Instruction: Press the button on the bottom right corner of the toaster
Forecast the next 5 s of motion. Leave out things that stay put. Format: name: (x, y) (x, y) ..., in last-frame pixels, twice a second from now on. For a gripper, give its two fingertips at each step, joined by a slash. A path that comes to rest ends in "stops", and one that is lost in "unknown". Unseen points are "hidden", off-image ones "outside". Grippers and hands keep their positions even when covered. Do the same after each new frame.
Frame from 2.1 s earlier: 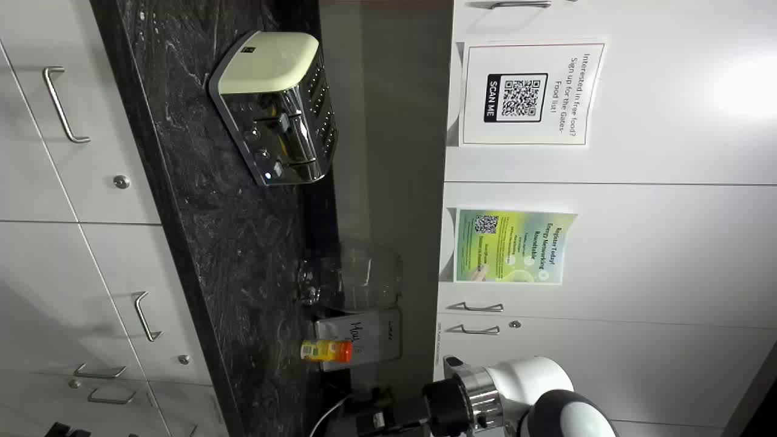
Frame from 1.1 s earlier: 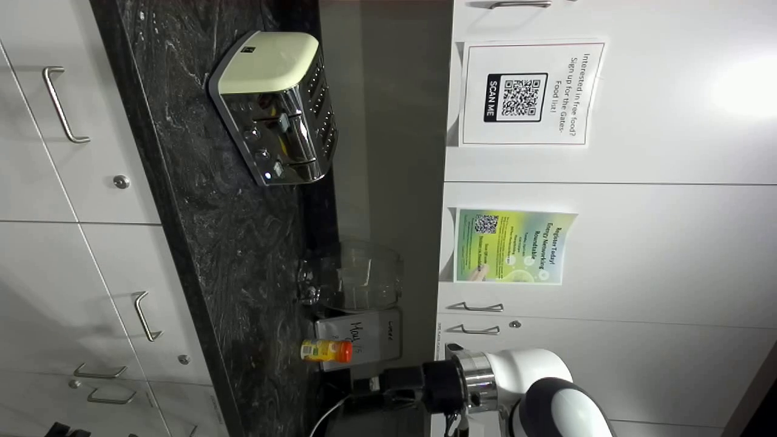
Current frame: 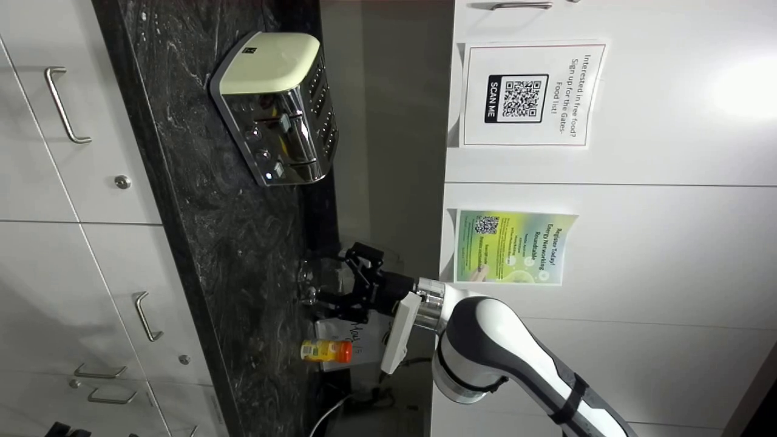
gripper: (319, 293)/(326, 254) (319, 291)/(328, 251) (308, 263)/(320, 234) (295, 230)/(298, 225) (286, 214)/(287, 214) (282, 211)/(282, 210) (275, 205)/(276, 205) (279, 191)/(279, 190) (272, 192)/(272, 191) (263, 194)/(263, 193) (264, 187)/(265, 186)

